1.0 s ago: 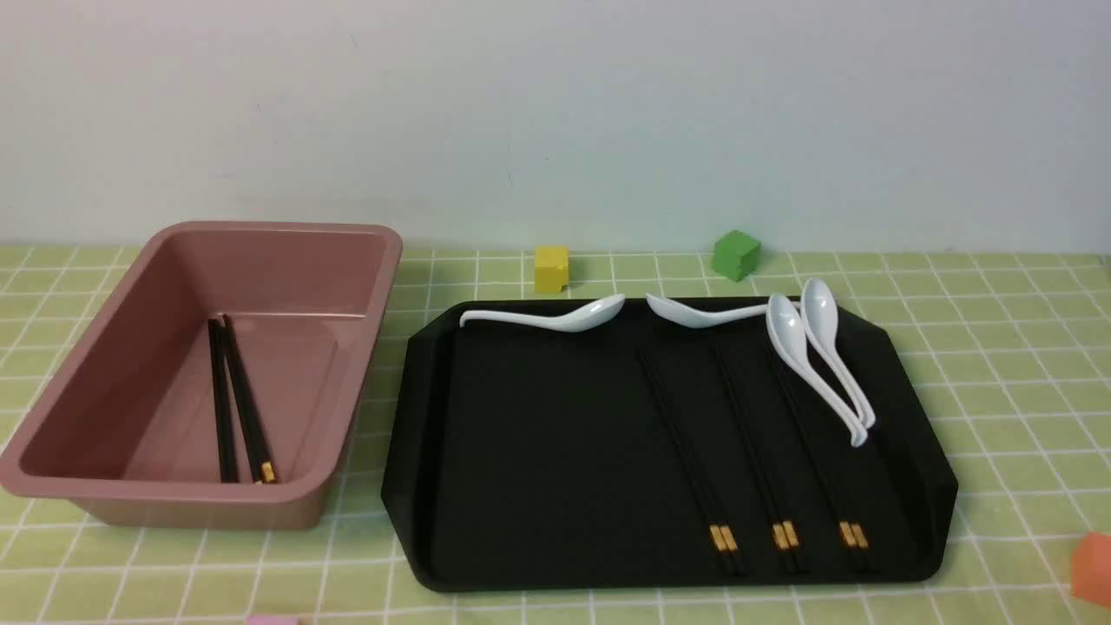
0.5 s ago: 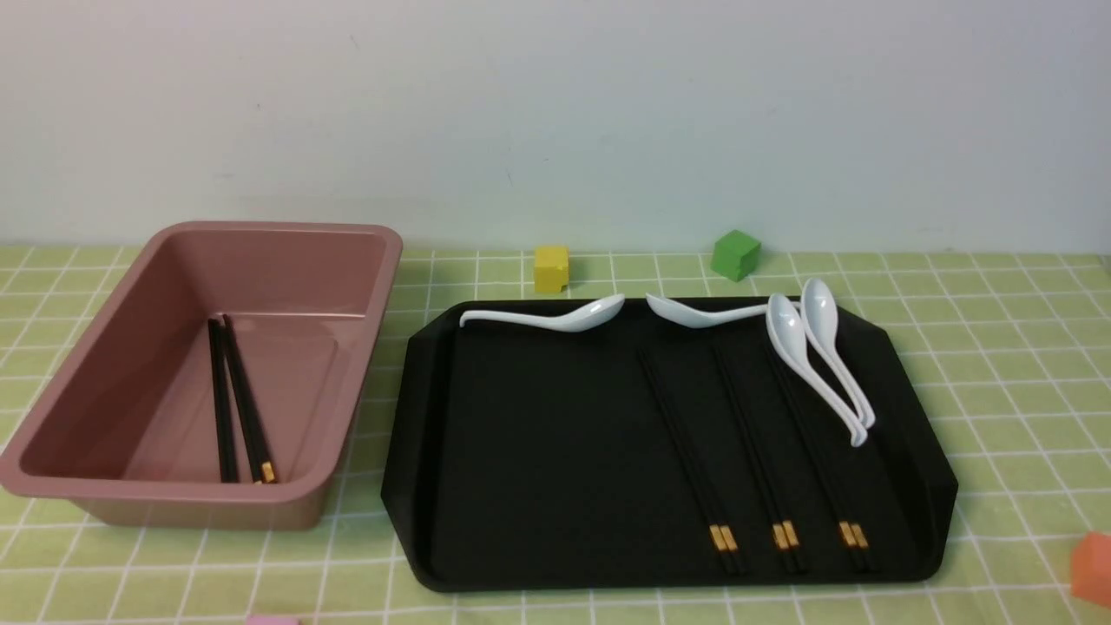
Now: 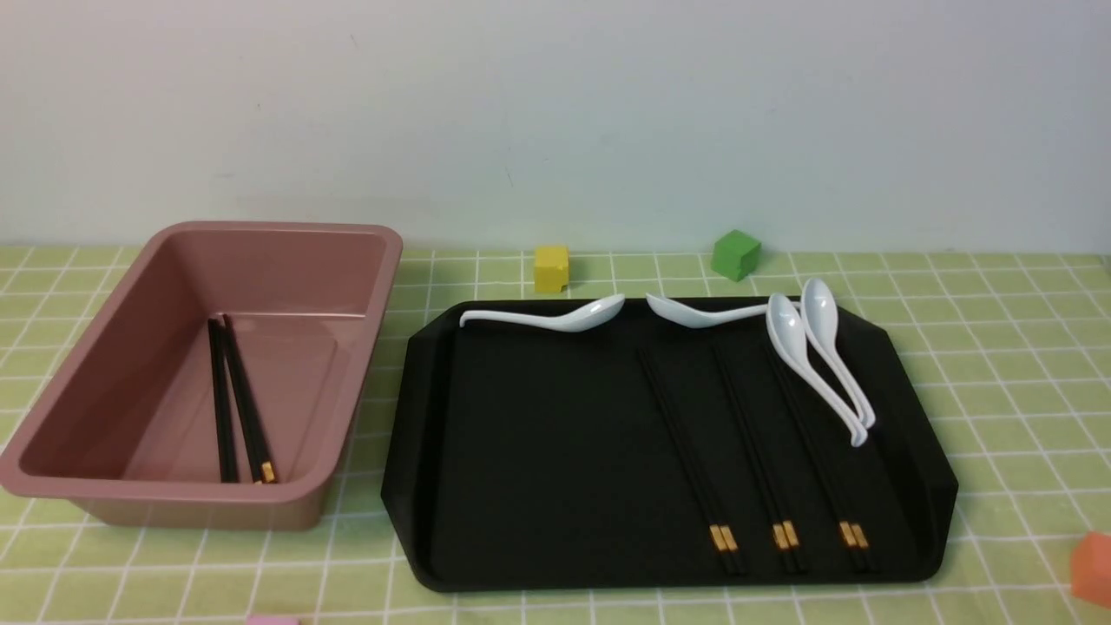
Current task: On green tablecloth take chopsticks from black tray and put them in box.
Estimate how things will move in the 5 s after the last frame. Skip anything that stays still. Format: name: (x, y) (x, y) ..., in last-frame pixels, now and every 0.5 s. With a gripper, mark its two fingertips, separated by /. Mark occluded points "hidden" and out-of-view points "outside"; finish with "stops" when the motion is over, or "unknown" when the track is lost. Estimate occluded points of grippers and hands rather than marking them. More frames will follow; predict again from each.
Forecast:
black chopstick with gold band: (684, 462) (684, 462) (684, 462) (684, 462) (684, 462) (680, 462) (658, 384) (303, 288) (252, 382) (260, 399) (260, 399)
black chopstick with gold band: (693, 462) (693, 462) (693, 462) (693, 462) (693, 462) (689, 462) (667, 384) (316, 290) (284, 383) (312, 396) (312, 396)
robot's right gripper: outside outside outside (802, 615)/(803, 615) (710, 483)/(722, 479) (688, 512)/(720, 502) (683, 440)/(702, 436) (207, 313)/(229, 311) (239, 341)/(260, 335) (844, 15)/(846, 14) outside

